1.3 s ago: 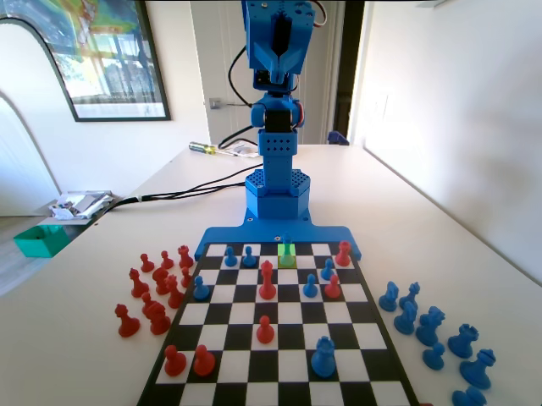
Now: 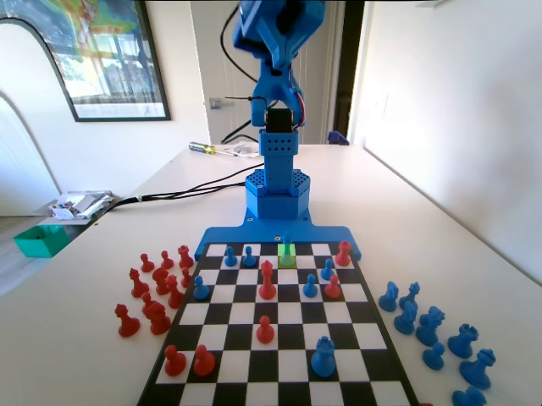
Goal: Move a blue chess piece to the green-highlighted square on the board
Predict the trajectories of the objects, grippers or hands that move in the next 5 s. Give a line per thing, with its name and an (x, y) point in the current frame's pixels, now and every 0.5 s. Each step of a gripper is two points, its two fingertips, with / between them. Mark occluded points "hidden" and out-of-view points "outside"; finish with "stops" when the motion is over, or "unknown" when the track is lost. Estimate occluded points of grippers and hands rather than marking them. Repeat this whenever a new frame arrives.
blue chess king: (287, 252) (287, 252) (287, 252) (287, 252) (287, 252) (287, 252) (287, 252) (286, 251) (287, 239) stops
gripper: (276, 94)/(276, 94) (272, 141)/(272, 141) (281, 211)/(285, 204) (285, 239)/(289, 230) (291, 249)/(293, 239) (288, 259)/(290, 249) (285, 263)/(287, 257) (286, 264)/(287, 261) (287, 251)/(288, 249) stops

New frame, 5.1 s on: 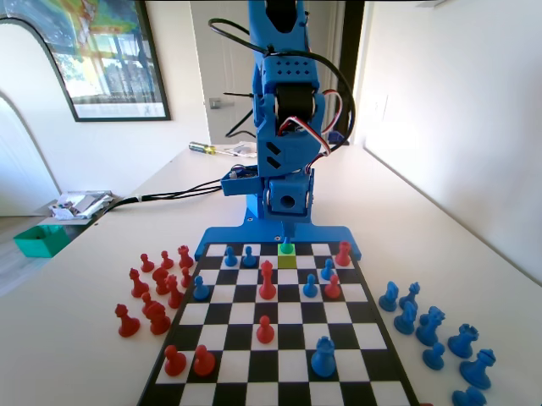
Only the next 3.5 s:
gripper: (289, 252)/(290, 250) (289, 257)/(292, 245) (289, 239)/(293, 225) (299, 187)/(300, 186) (282, 128)/(282, 128) (281, 111)/(281, 111) (274, 99)/(274, 99) (273, 99)/(273, 99)

